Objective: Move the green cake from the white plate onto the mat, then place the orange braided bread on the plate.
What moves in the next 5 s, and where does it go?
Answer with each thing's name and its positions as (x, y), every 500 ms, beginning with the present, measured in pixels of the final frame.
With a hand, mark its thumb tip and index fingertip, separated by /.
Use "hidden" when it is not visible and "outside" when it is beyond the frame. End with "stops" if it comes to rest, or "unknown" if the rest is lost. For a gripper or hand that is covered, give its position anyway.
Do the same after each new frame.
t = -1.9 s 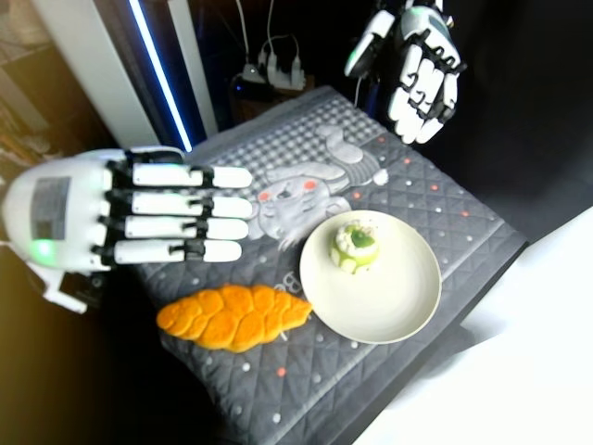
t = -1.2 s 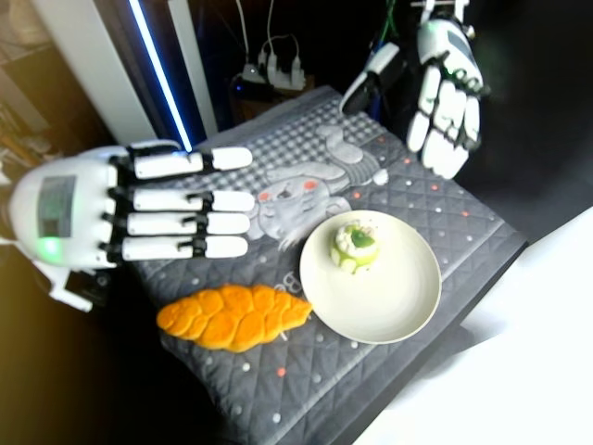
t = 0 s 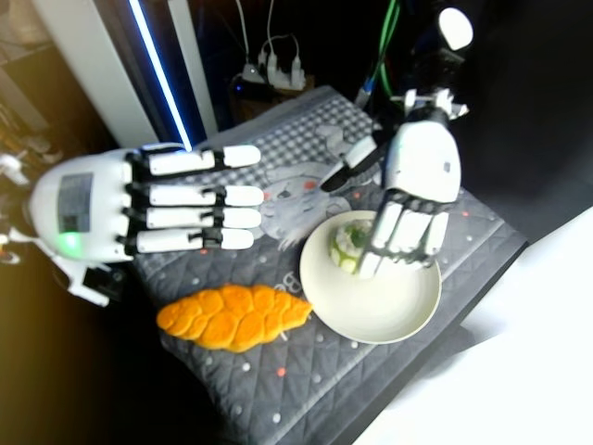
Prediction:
green cake: (355, 246) (355, 246) (354, 239) (361, 228) (369, 192) (358, 152) (353, 147) (354, 150) (347, 152) stops
white plate: (371, 276) (371, 276) (369, 270) (368, 265) stops
left robot hand: (185, 149)/(258, 155) (185, 150)/(258, 158) (186, 148)/(259, 156) (187, 148)/(260, 156) (187, 149)/(260, 158) (188, 149)/(261, 156) (190, 148)/(262, 155) (195, 143)/(263, 156) (196, 144)/(263, 158) (193, 166)/(264, 182) (189, 197)/(264, 235)
right robot hand: (322, 187)/(365, 276) (317, 193)/(353, 281) (329, 206)/(352, 270) (343, 209)/(360, 254) (351, 179)/(367, 213) (344, 140)/(353, 168) (340, 134)/(347, 160) (341, 137)/(347, 165) (330, 117)/(347, 172) (338, 96)/(372, 154) (360, 76)/(397, 121)

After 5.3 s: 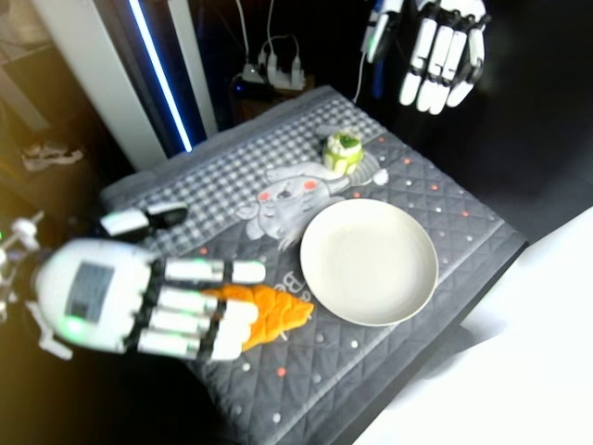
orange braided bread: (234, 317) (235, 322) (235, 329) (233, 333) (223, 320) (259, 251) (317, 213) (349, 219) (362, 241) (366, 259) (366, 257)
left robot hand: (186, 212)/(264, 272) (195, 244)/(267, 307) (203, 274)/(269, 333) (208, 300)/(269, 351) (196, 306)/(255, 334) (248, 228)/(297, 248) (321, 185)/(361, 200) (367, 191)/(402, 208) (385, 186)/(433, 195) (381, 168)/(442, 167) (357, 125)/(415, 119)
right robot hand: (371, 61)/(405, 103) (365, 60)/(407, 101) (367, 63)/(407, 101) (367, 65)/(407, 103) (364, 66)/(403, 108) (369, 68)/(402, 106) (359, 80)/(380, 110) (334, 82)/(358, 112) (326, 80)/(352, 111) (330, 79)/(357, 108) (339, 67)/(377, 83)

